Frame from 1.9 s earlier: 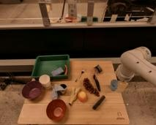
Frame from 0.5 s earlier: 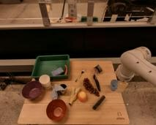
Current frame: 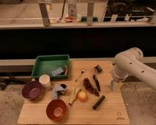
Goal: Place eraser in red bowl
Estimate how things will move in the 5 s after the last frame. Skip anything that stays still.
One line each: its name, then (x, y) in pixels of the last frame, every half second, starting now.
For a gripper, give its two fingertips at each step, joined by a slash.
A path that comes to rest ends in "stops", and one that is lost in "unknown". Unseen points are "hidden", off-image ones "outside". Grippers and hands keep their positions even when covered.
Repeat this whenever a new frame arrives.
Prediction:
dark rectangular eraser: (99, 103) (99, 103) (99, 103) (99, 103) (99, 103) (99, 103) (99, 103) (99, 103) (97, 102) (94, 102) (91, 102)
robot's right gripper: (116, 90)/(110, 72) (114, 89)/(108, 72) (113, 89)/(108, 73) (112, 87)/(107, 72) (111, 85)/(106, 70) (110, 83)/(105, 69) (111, 86)/(105, 71) (111, 100)/(101, 84) (106, 108)/(94, 95) (101, 106)/(95, 100) (99, 102)/(98, 101)

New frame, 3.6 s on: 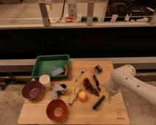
dark rectangular eraser: (99, 103) (96, 102) (93, 102) (91, 102) (88, 102) (85, 102) (82, 102) (79, 101) (77, 101) (74, 101) (70, 101)
robot's right gripper: (110, 103)/(99, 87) (105, 109)/(93, 96) (100, 105)/(96, 100) (99, 102)/(98, 101) (97, 102)/(96, 101) (96, 102)/(95, 102) (90, 102)/(89, 101) (83, 102)/(82, 101) (78, 101)/(77, 101) (73, 101)/(72, 100) (68, 100)/(67, 100)

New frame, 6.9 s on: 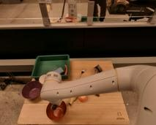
dark rectangular eraser: (56, 102) (55, 102) (54, 101) (54, 103) (55, 109) (56, 112) stops
robot's right gripper: (57, 102)/(56, 101) (56, 101)/(55, 101) (55, 101)/(54, 101) (59, 103)/(51, 101) (65, 108)/(46, 103) (64, 107)/(45, 104) stops

